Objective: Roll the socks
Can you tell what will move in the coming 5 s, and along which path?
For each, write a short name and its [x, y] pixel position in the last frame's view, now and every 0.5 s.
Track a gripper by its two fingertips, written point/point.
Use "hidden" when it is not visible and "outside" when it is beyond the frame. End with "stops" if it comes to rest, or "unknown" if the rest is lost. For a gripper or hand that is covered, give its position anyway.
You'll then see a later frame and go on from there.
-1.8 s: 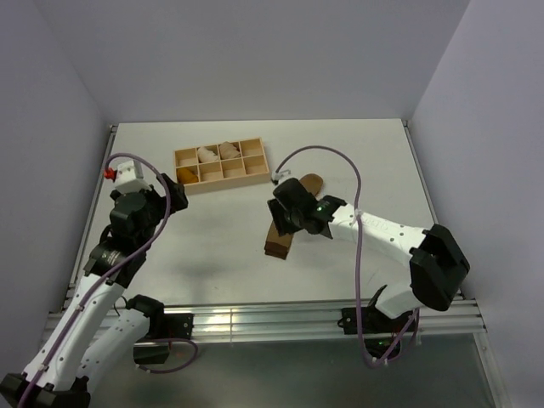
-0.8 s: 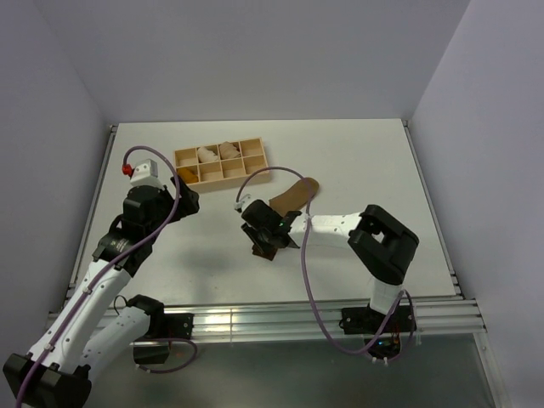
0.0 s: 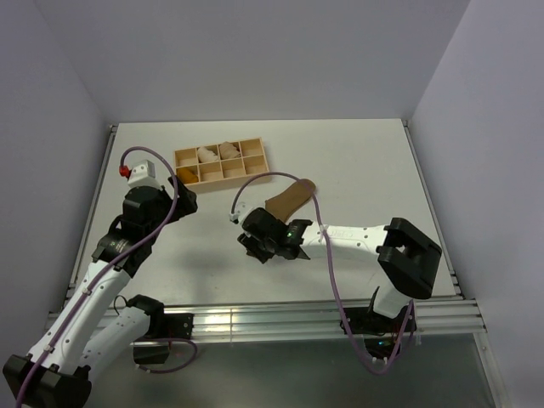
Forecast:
robot's left gripper: [166, 204]/[193, 194] [165, 204]/[193, 194] [165, 204]/[193, 194] [165, 204]/[193, 194] [170, 205]/[197, 195] [191, 226]/[212, 214] [212, 236]/[232, 225] [225, 243]/[244, 236] [236, 233]/[253, 227] stops
robot's right gripper: [256, 252]/[263, 243] [258, 254]/[266, 241] [259, 260]/[265, 247] [256, 257]/[261, 247] [256, 251]/[256, 251] [257, 241]/[257, 241] [257, 237]/[257, 237] [261, 236]/[261, 236] stops

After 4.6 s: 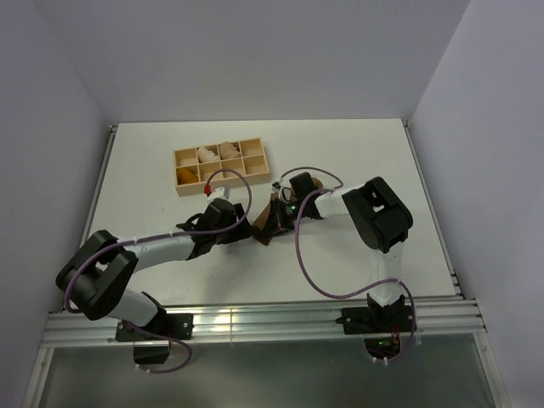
robot's left gripper: [234, 233]/[252, 229] [237, 233]/[253, 230] [243, 228]/[256, 226] [246, 228]/[255, 226] stops
robot's right gripper: [261, 236]/[261, 236] [261, 236]/[261, 236] [262, 235]/[262, 235] [262, 235]/[262, 235] [262, 235]/[262, 235] [265, 223]/[274, 223] [272, 241]/[284, 229] [262, 263]/[271, 247] [252, 256]/[259, 240] [252, 250]/[258, 236] [255, 243]/[259, 235]

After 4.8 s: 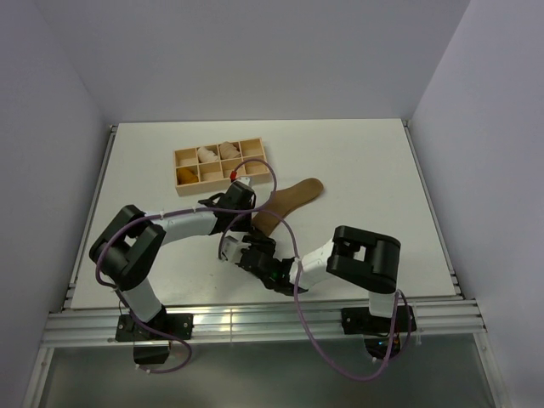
brown socks: [285, 204] [285, 204] [280, 201] [273, 195] stops
robot's left gripper: [248, 227]/[251, 227] [248, 228]/[251, 228] [246, 227]/[249, 227] [235, 231]/[245, 230] [231, 232]/[248, 228] [235, 230]/[251, 225] [242, 227]/[253, 221] [246, 229]/[254, 223] [244, 228]/[251, 221] [244, 226]/[248, 220] [246, 224]/[247, 223]
robot's right gripper: [255, 243]/[259, 234] [256, 240]/[258, 237] [258, 235]/[258, 235] [260, 232]/[260, 232] stops

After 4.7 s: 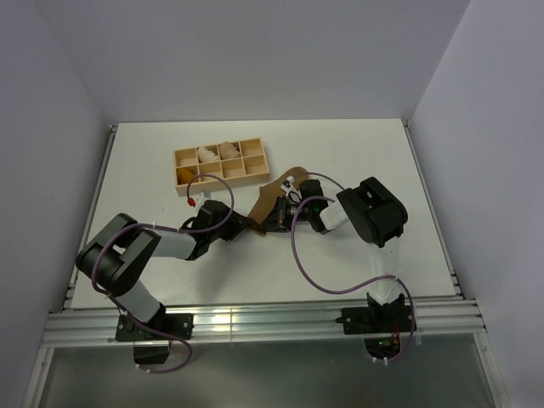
brown socks: [274, 196] [274, 197] [274, 198] [274, 199] [273, 200] [272, 200] [270, 200] [269, 200] [268, 201] [265, 208] [265, 208]
robot's left gripper: [245, 225]/[249, 220] [247, 224]/[247, 223] [244, 223]/[244, 223] [241, 226]/[242, 225] [240, 227]/[241, 226] [241, 227]/[242, 227] [241, 227]/[241, 227] [237, 225]/[239, 224] [219, 232]/[232, 221] [214, 233]/[225, 221] [223, 243]/[234, 233]
robot's right gripper: [258, 228]/[258, 228] [258, 226]/[260, 228] [261, 221]/[272, 216] [252, 243]/[261, 229] [249, 243]/[256, 229] [244, 241]/[248, 231] [248, 235]/[248, 234] [245, 233]/[246, 233] [246, 234]/[246, 234] [245, 239]/[245, 239] [248, 238]/[248, 238]

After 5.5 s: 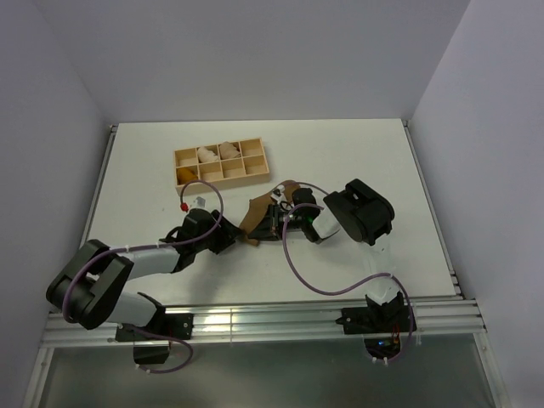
robot's left gripper: [234, 240]/[243, 232] [237, 236]/[242, 232] [240, 234]/[242, 232] [240, 234]/[242, 233] [239, 235]/[241, 234] [239, 236]/[241, 235] [228, 238]/[240, 230] [207, 235]/[222, 221] [214, 234]/[229, 221] [228, 234]/[241, 224] [234, 228]/[243, 221]
robot's right gripper: [249, 236]/[249, 236] [249, 237]/[250, 237] [256, 227]/[262, 228] [249, 242]/[258, 230] [246, 253]/[252, 239] [244, 244]/[246, 239] [244, 239]/[244, 239] [244, 236]/[244, 236] [249, 232]/[249, 232] stops

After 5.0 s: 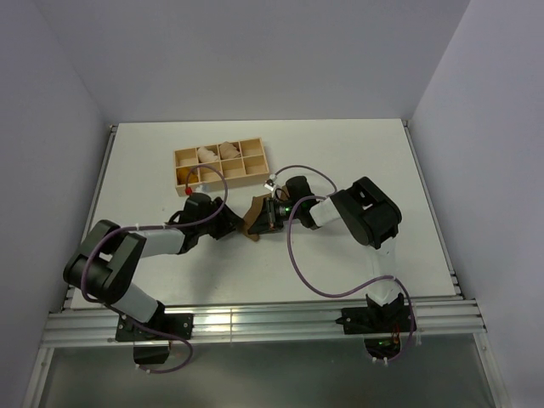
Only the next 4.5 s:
robot's left gripper: [234, 228]/[243, 221] [239, 227]/[242, 225] [239, 227]/[242, 226] [238, 231]/[241, 230] [238, 233]/[241, 232] [237, 234]/[240, 232] [228, 235]/[239, 228] [211, 233]/[226, 219] [226, 234]/[239, 224] [240, 231]/[252, 223]
robot's right gripper: [250, 232]/[250, 232] [250, 232]/[250, 232] [257, 225]/[265, 223] [245, 246]/[257, 230] [243, 248]/[250, 233] [243, 242]/[245, 238] [241, 241]/[243, 239] [245, 237]/[247, 236] [251, 234]/[253, 233] [251, 236]/[252, 236]

